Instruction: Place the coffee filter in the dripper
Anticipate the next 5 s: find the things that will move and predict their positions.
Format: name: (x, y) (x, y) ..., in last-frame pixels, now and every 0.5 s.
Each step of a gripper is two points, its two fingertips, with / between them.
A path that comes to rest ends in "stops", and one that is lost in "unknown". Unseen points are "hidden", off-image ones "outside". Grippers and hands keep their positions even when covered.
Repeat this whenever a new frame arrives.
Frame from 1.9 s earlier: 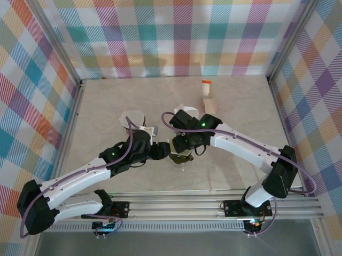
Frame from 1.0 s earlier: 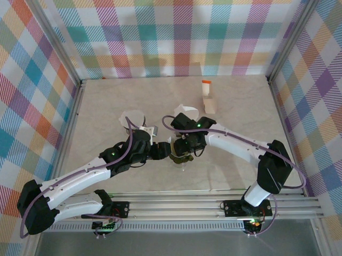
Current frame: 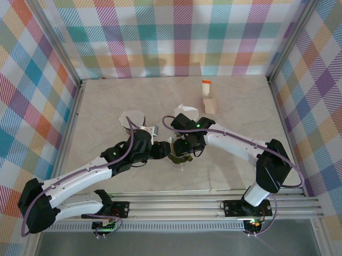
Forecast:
robot's left gripper: (163, 147)/(170, 146) (163, 148)/(169, 147) (163, 148)/(169, 147) (162, 148)/(170, 147) (160, 147)/(170, 146) (156, 145)/(167, 144) (122, 130)/(141, 127) (92, 130)/(110, 118) (98, 134)/(106, 125) (116, 132)/(116, 132) (120, 135)/(120, 135)
robot's right gripper: (180, 152)/(192, 148) (181, 147)/(194, 143) (188, 144)/(199, 141) (189, 143)/(202, 139) (189, 139)/(204, 136) (189, 140)/(204, 136) (195, 142)/(212, 137) (198, 145)/(216, 140) (201, 145)/(218, 140) (205, 145)/(223, 140) (205, 146)/(224, 140)

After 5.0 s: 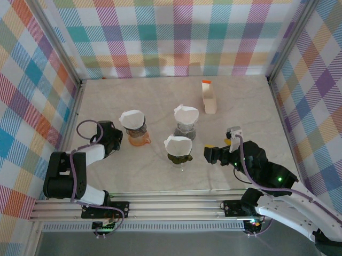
orange carafe with dripper and filter: (135, 127) (138, 127) (141, 127) stops
robot's left gripper: (120, 135)/(120, 135) (126, 135)/(126, 135) (133, 136)/(133, 136) (129, 136)/(129, 135) (98, 136)/(108, 119) (92, 130)/(111, 122) (100, 130)/(119, 125) (104, 128)/(121, 125) stops
robot's right gripper: (205, 146)/(223, 140) (206, 146)/(224, 140) (206, 146)/(225, 140) (206, 146)/(225, 140) (206, 146)/(225, 141) (207, 146)/(226, 141) (209, 146)/(228, 141) (210, 147)/(229, 142) (215, 141)/(236, 139) (229, 124)/(250, 126) (228, 127)/(247, 127)

